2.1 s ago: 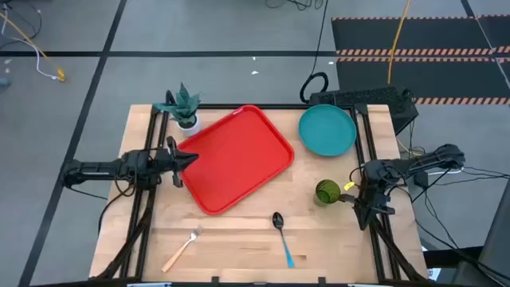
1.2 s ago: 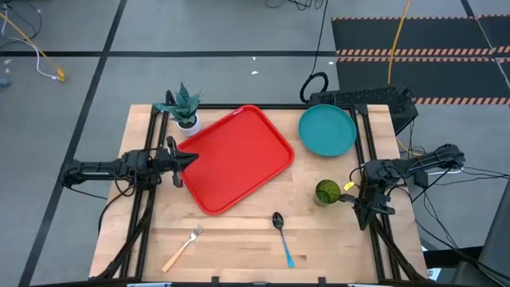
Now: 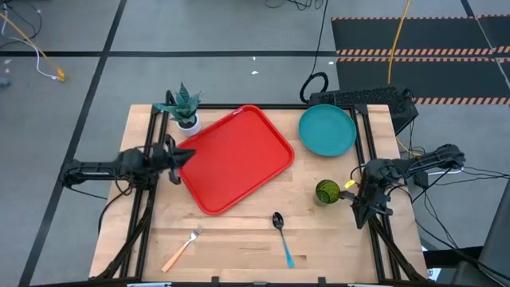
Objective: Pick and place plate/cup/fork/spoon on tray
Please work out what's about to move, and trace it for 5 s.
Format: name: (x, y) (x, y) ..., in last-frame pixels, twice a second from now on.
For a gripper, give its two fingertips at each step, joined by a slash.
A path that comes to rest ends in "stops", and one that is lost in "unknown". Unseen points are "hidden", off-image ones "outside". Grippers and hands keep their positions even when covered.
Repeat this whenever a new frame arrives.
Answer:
robot's left gripper: (195, 150)/(196, 152) (151, 125)/(149, 126) (158, 106)/(156, 107) (180, 76)/(179, 78) (209, 99)/(208, 100) (203, 129)/(203, 130) (200, 132)/(200, 133) (209, 136)/(209, 137) (208, 135)/(209, 136) (209, 136)/(209, 138) (210, 141)/(211, 143)
robot's right gripper: (359, 229)/(359, 229) (367, 228)/(367, 228) (366, 228)/(366, 228) (387, 220)/(387, 220) (351, 131)/(351, 131) (354, 114)/(354, 114) (328, 120)/(328, 120) (319, 127)/(319, 127) (311, 130)/(311, 130) (314, 122)/(313, 122) (311, 119)/(306, 114)

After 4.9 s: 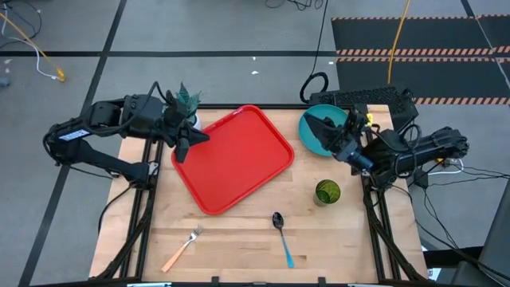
red tray: (233, 159) (233, 159) (233, 159) (233, 159) (233, 159) (233, 159) (233, 159) (233, 159) (233, 159) (237, 163) (247, 173)
robot's left gripper: (210, 137)/(210, 139) (197, 164)/(197, 168) (198, 166)/(200, 179) (193, 168)/(205, 173) (195, 178)/(205, 176) (182, 183)/(193, 177) (175, 189)/(185, 183) (185, 186)/(194, 179) (185, 186)/(191, 182) (188, 185)/(190, 184) (194, 187)/(196, 186)
robot's right gripper: (310, 119)/(306, 115) (306, 124)/(302, 118) (306, 125)/(302, 118) (304, 137)/(301, 129) (315, 147)/(308, 138) (314, 142)/(308, 133) stops

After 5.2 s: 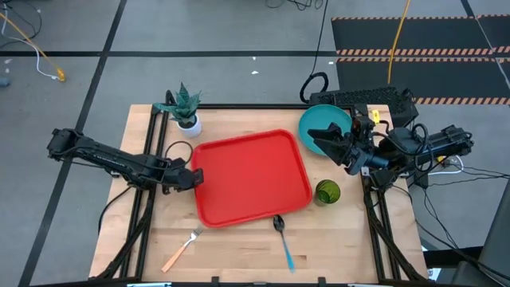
red tray: (252, 178) (252, 179) (253, 176) (255, 177) (258, 180) (260, 184) (260, 185) (262, 185) stops
spoon with blue handle: (284, 242) (285, 248) (286, 251) (286, 256) stops
robot's left gripper: (195, 187)/(198, 186) (196, 182)/(198, 181) (196, 177)/(199, 177) (201, 169)/(203, 169) (204, 174)/(207, 174) (202, 175)/(205, 174) (208, 171)/(211, 171) (205, 174)/(208, 175) (212, 171)/(215, 172) stops
robot's right gripper: (315, 142)/(309, 133) (313, 145)/(306, 138) (310, 148)/(303, 141) (310, 148)/(303, 141) (310, 148)/(303, 141) (310, 149)/(303, 141) stops

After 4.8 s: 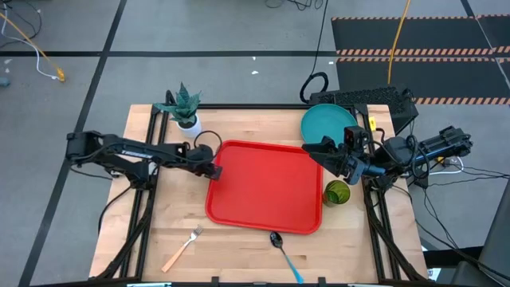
red tray: (265, 187) (263, 188) (264, 186) (265, 184) (263, 190) (261, 188) (259, 186) stops
robot's left gripper: (212, 172)/(215, 173) (211, 174)/(213, 174) (211, 174)/(213, 174) (211, 178)/(213, 178) (207, 183)/(209, 183) (205, 181)/(207, 180) (203, 179)/(206, 179) (201, 175)/(206, 175) stops

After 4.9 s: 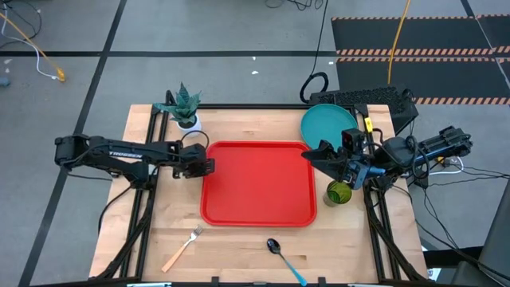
teal plate: (329, 129) (329, 129) (329, 129) (329, 129) (329, 129) (329, 129) (329, 129) (329, 129) (329, 129) (333, 128) (355, 136)
robot's left gripper: (203, 175)/(208, 174) (189, 178)/(195, 178) (204, 124)/(206, 128) (206, 111)/(207, 118) (211, 122)/(212, 129) (210, 124)/(211, 130) (211, 122)/(212, 127) (211, 114)/(212, 119) (212, 115)/(212, 119) stops
robot's right gripper: (311, 160)/(302, 152) (311, 160)/(302, 154) (308, 122)/(306, 117) (296, 114)/(305, 110) (321, 142)/(331, 141) (325, 158)/(333, 152) (329, 159)/(335, 152) (331, 160)/(336, 152) (331, 158)/(334, 152) (334, 156)/(334, 156) (341, 157)/(341, 157)

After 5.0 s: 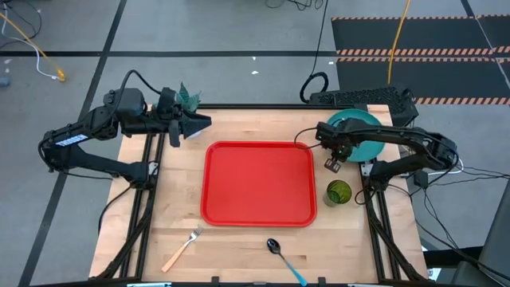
teal plate: (355, 136) (328, 118) (301, 144) (273, 170) (259, 187) stops
robot's left gripper: (211, 119)/(212, 123) (211, 121)/(212, 125) (210, 121)/(212, 125) (209, 115)/(211, 119) (210, 121)/(211, 125) (210, 130)/(211, 134) (207, 155)/(207, 160) stops
robot's right gripper: (341, 157)/(341, 157) (321, 137)/(321, 137) (280, 166)/(280, 166) (259, 197)/(259, 197) (250, 206)/(250, 206) (246, 200)/(249, 194) (269, 180)/(274, 175) (273, 172)/(278, 168) (276, 171)/(280, 167) (276, 173)/(281, 169) (281, 170)/(286, 166)

